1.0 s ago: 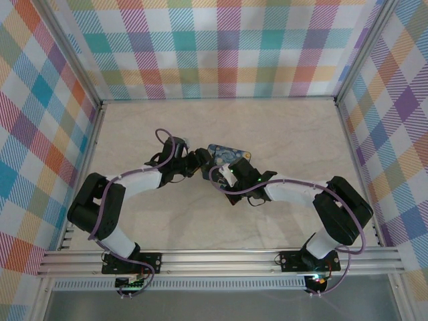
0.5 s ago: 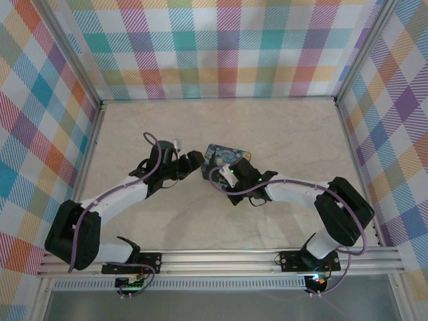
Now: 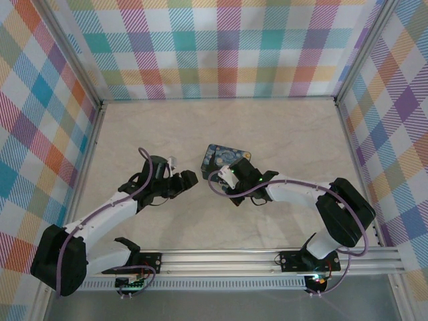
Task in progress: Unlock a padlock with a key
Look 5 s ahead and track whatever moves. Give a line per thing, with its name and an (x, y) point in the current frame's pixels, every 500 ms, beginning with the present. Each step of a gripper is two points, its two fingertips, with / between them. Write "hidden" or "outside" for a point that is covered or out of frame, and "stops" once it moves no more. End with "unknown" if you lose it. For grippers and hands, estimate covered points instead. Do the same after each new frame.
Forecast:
robot's left gripper: (184, 185)/(196, 179) (185, 191)/(197, 186) (186, 193)/(198, 188) (186, 193)/(199, 189) (187, 193)/(199, 189) (187, 193)/(199, 189) (187, 193)/(199, 188) (186, 189)/(199, 185) (188, 179)/(201, 174) stops
robot's right gripper: (230, 190)/(230, 190) (230, 191)/(231, 190) (231, 189)/(231, 189) (230, 188)/(230, 188) (228, 187)/(228, 187) (226, 185)/(226, 185) (222, 183)/(222, 183) (228, 172)/(228, 172) (267, 155)/(268, 155) (285, 164)/(285, 165) (282, 169)/(285, 171)

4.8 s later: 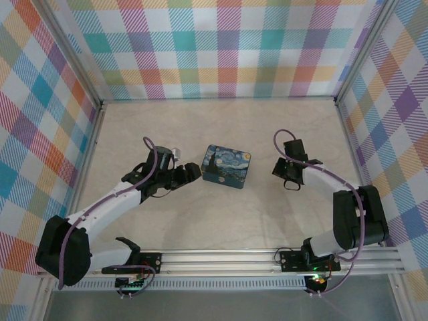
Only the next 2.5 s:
robot's left gripper: (186, 178)/(199, 173) (183, 177)/(197, 172) (158, 167)/(180, 160) (124, 156)/(149, 149) (126, 170)/(149, 166) (131, 161)/(154, 159)
robot's right gripper: (284, 170)/(284, 170) (281, 165)/(296, 172) (288, 158)/(311, 168) (300, 155)/(324, 163) (297, 159)/(321, 164) (288, 154)/(311, 155)

